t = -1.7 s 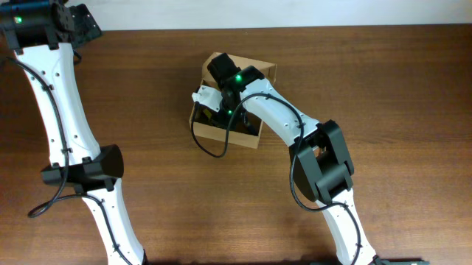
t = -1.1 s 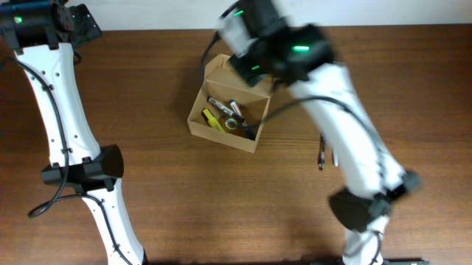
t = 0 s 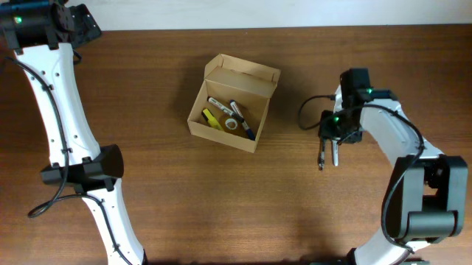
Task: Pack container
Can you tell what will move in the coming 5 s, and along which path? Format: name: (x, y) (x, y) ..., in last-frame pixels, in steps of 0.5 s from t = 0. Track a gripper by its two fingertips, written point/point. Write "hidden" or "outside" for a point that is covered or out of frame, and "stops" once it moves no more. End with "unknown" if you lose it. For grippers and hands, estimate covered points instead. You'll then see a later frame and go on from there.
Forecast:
black pen: (322, 146) (322, 146) (321, 146) (314, 128) (305, 99) hidden hidden (217, 130) stops
robot's right gripper: (320, 135)/(334, 137) (314, 140)/(326, 143) (320, 144)/(324, 145) (320, 139)/(320, 139) (249, 88)/(249, 88) (215, 107)/(215, 107) (220, 130)/(226, 117) (232, 89)/(244, 75) (352, 58)/(370, 57) (327, 127)/(342, 128) (330, 139)/(338, 140)

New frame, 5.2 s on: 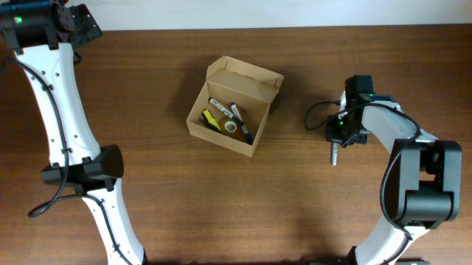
grey marker with black cap: (334, 143) (334, 136) hidden hidden hidden hidden (223, 127) stops
robot's left gripper: (43, 51)/(84, 32) (43, 51)/(84, 32) (43, 51)/(84, 32) (43, 51)/(84, 32) (43, 51)/(84, 32) (44, 50)/(85, 31) (102, 26)/(118, 18) (144, 57)/(157, 51) (141, 64)/(157, 58) (174, 78)/(174, 78) (196, 81)/(196, 81)
robot's right gripper: (335, 140)/(336, 140) (329, 111)/(330, 111) (235, 74)/(236, 73) (228, 109)/(228, 109) (224, 125)/(232, 113) (221, 65)/(234, 55) (306, 49)/(306, 49) (290, 98)/(290, 98) (270, 75)/(270, 75) (280, 84)/(280, 84) (276, 90)/(276, 90)

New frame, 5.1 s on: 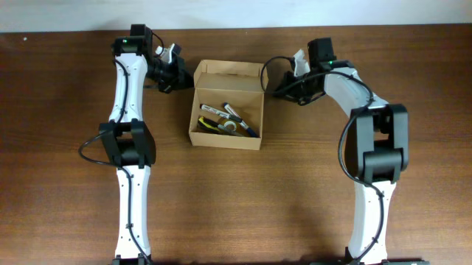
cardboard box with lid: (229, 105) (228, 99) (228, 93) (228, 92) (226, 104) (225, 116) stops
robot's left gripper: (198, 82)/(198, 82) (207, 74)/(207, 74) (202, 52)/(202, 52) (203, 44)/(203, 44) (190, 33)/(190, 33) (177, 45)/(177, 45) (185, 62)/(185, 62) (196, 106)/(196, 106) (201, 114)/(201, 114) (174, 83)/(175, 84) (123, 49)/(128, 50)
robot's right gripper: (275, 93)/(275, 93) (260, 79)/(260, 79) (260, 73)/(260, 73) (259, 60)/(259, 60) (254, 57)/(254, 57) (251, 88)/(251, 88) (249, 103)/(249, 103) (244, 99)/(244, 99) (245, 113)/(245, 113) (263, 58)/(263, 58) (341, 30)/(341, 30)

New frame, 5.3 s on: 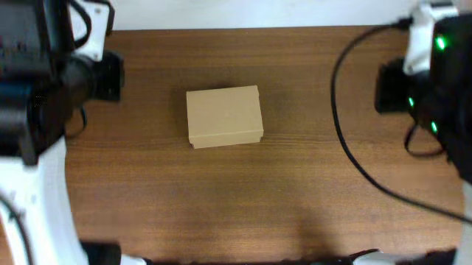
robot's left gripper: (108, 67)/(113, 68) (130, 134)/(159, 140) (125, 142)/(169, 152) (125, 142)/(169, 152) (126, 142)/(170, 152) (126, 142)/(170, 152) (126, 142)/(170, 152) (126, 142)/(170, 152) (122, 138)/(168, 147) (74, 99)/(129, 93) (76, 157)/(122, 143)
robot's right gripper: (390, 75)/(390, 75) (379, 149)/(408, 148) (355, 145)/(409, 142) (347, 121)/(398, 119) (383, 122)/(430, 135) (357, 159)/(396, 168) (357, 162)/(396, 172) (356, 163)/(395, 173) (356, 163)/(395, 173) (355, 165)/(393, 174) (349, 178)/(386, 187)

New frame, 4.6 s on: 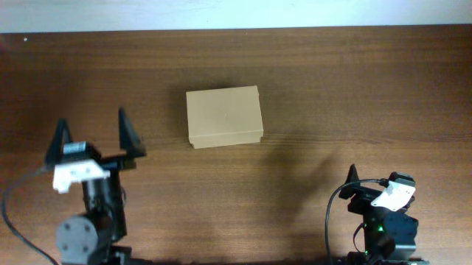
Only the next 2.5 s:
robot's left gripper: (66, 117)/(120, 107) (81, 160)/(126, 146) (99, 170)/(140, 159) stops
robot's right gripper: (354, 167)/(392, 176) (348, 180)/(385, 189) stops

